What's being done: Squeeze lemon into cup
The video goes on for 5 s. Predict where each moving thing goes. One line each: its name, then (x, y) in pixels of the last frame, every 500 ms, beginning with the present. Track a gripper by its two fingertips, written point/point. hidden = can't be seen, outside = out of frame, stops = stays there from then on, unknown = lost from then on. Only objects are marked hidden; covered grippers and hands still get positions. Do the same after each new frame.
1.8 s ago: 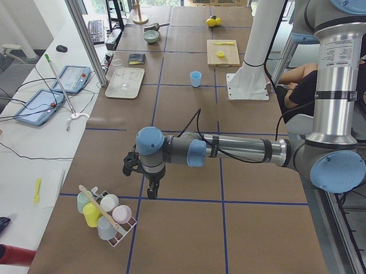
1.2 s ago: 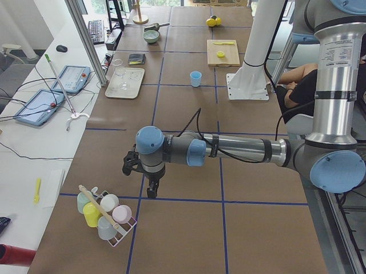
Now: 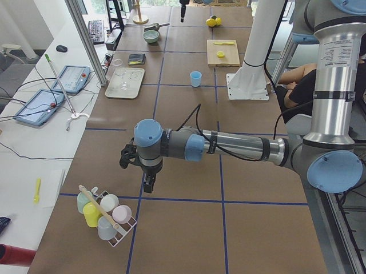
robot's right gripper: (181, 22)/(182, 18) (193, 31)/(193, 27) (207, 45)/(208, 40) (216, 53)/(216, 48) (218, 56)/(218, 50) (220, 57)/(220, 51) (222, 58)/(221, 51) (222, 58)/(221, 52) (222, 58)/(221, 53) (222, 57)/(221, 53) (222, 52)/(222, 50)

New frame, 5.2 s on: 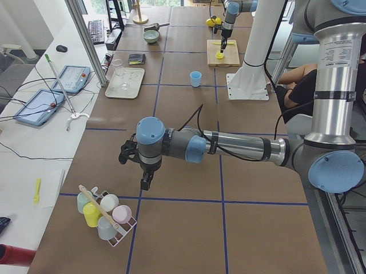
lemon slice: (219, 51) (214, 54) (208, 56) (200, 62) (192, 68) (192, 69) hidden hidden hidden hidden hidden
robot's left gripper: (147, 187)/(154, 168) (148, 188)/(155, 169) (148, 188)/(155, 169) (148, 189)/(155, 170) (149, 190)/(155, 171) (149, 191)/(156, 172) (148, 194)/(155, 175) (147, 194)/(154, 174) (148, 178)/(153, 160) (155, 164)/(159, 147) (162, 146)/(164, 131)
robot's right gripper: (222, 50)/(222, 48) (218, 48)/(218, 46) (213, 57)/(214, 55) (204, 68)/(205, 66) (194, 75)/(195, 73) (194, 76)/(195, 73) (196, 75)/(197, 69) (196, 71)/(199, 63) (191, 56)/(192, 48) (180, 38)/(180, 30) (174, 20)/(173, 14)

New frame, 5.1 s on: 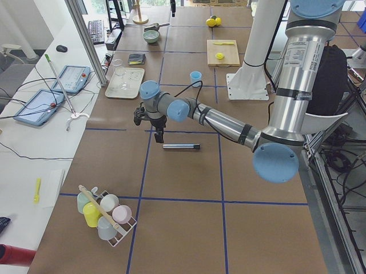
steel muddler with black tip: (182, 147) (182, 147) (182, 147) (182, 147) (182, 147) (182, 147) (182, 147) (178, 136) (173, 124) (166, 94) (173, 79)
robot's left gripper: (162, 143)/(164, 129) (167, 143)/(169, 130) (168, 152)/(170, 139) (169, 152)/(171, 139) (172, 152)/(174, 139) (173, 151)/(174, 144) (174, 150)/(174, 146) (173, 145)/(174, 141) (166, 124)/(167, 120) (158, 91)/(160, 87) (168, 62)/(170, 59)
robot's right gripper: (174, 18)/(173, 12) (175, 7)/(173, 3) (175, 5)/(174, 1) (175, 5)/(174, 1) (175, 4)/outside (174, 3)/outside (174, 3)/outside (174, 3)/outside (176, 2)/outside (177, 1)/outside (179, 0)/outside

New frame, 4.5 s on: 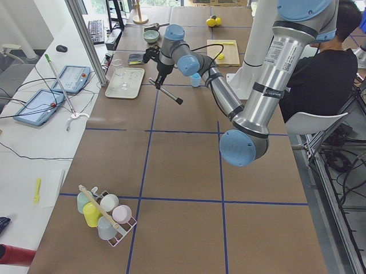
steel muddler with black tip: (166, 91) (173, 78) (181, 65) (185, 60) (187, 62) (188, 64) (188, 63) (187, 61) (185, 59) (180, 61) (180, 87)
robot's left gripper: (158, 89)/(160, 85) (169, 61)/(171, 58) (179, 54)/(181, 51) (179, 58)/(181, 55) (182, 60)/(183, 57) (183, 60)/(185, 57) (183, 65)/(185, 62) (183, 67)/(184, 64) (181, 56)/(183, 53) (171, 63)/(173, 60) (170, 89)/(171, 86)

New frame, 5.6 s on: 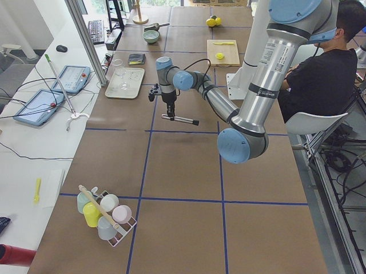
steel muddler with black tip: (180, 119) (181, 132) (181, 145) (181, 157) (181, 158) (181, 158) hidden hidden hidden hidden hidden
robot's left gripper: (173, 118)/(174, 115) (168, 144)/(169, 140) (173, 156)/(174, 153) (169, 159)/(171, 148) (146, 147)/(149, 133) (134, 166)/(143, 150) (141, 197)/(150, 178) (145, 206)/(153, 185) (149, 201)/(155, 180) stops

